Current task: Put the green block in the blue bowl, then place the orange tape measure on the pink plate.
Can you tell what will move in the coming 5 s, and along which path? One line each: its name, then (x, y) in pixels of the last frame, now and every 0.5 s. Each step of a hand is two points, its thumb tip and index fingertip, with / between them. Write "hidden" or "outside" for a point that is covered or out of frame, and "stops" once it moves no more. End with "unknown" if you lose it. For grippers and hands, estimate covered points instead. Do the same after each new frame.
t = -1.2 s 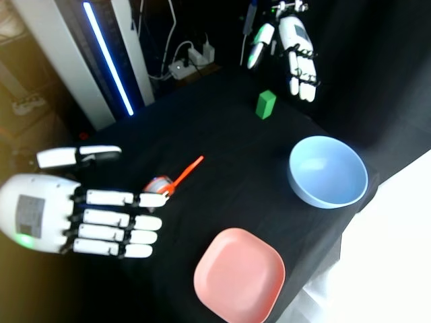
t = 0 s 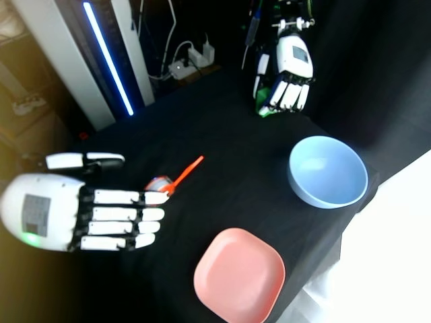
green block: (266, 104) (292, 115) (319, 143) (322, 166) (323, 180) (317, 180) stops
orange tape measure: (160, 188) (160, 188) (160, 188) (160, 188) (160, 188) (160, 188) (159, 189) (160, 196) (186, 217) (209, 242) (225, 270)
left robot hand: (123, 160)/(168, 197) (124, 163)/(168, 200) (126, 166)/(169, 201) (131, 158)/(176, 188) (135, 152)/(184, 171) (140, 161)/(187, 174) (148, 173)/(184, 183) (156, 176)/(183, 186) (189, 187)/(218, 203) (215, 207)/(246, 230) (227, 230)/(270, 264)
right robot hand: (255, 98)/(261, 113) (281, 112)/(291, 125) (308, 141)/(322, 156) (300, 144)/(320, 164) (277, 116)/(305, 136) (255, 91)/(276, 108) (255, 90)/(280, 108) (256, 89)/(283, 108) (255, 88)/(282, 107) (254, 88)/(279, 107) (251, 88)/(275, 108)

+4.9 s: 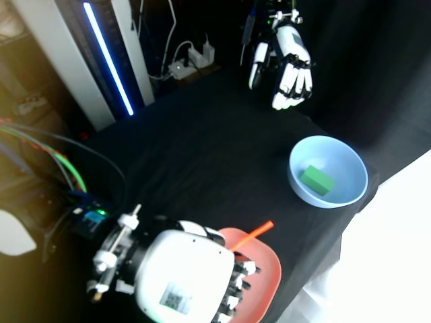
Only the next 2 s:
orange tape measure: (224, 269) (232, 275) stops
left robot hand: (224, 240)/(255, 269) (238, 188)/(328, 244) (151, 136)/(204, 209) (65, 105)/(19, 203) (55, 47)/(31, 51)
right robot hand: (251, 88)/(275, 108) (252, 88)/(275, 107) (251, 69)/(282, 85) (247, 36)/(299, 43) (226, 15)/(288, 22)

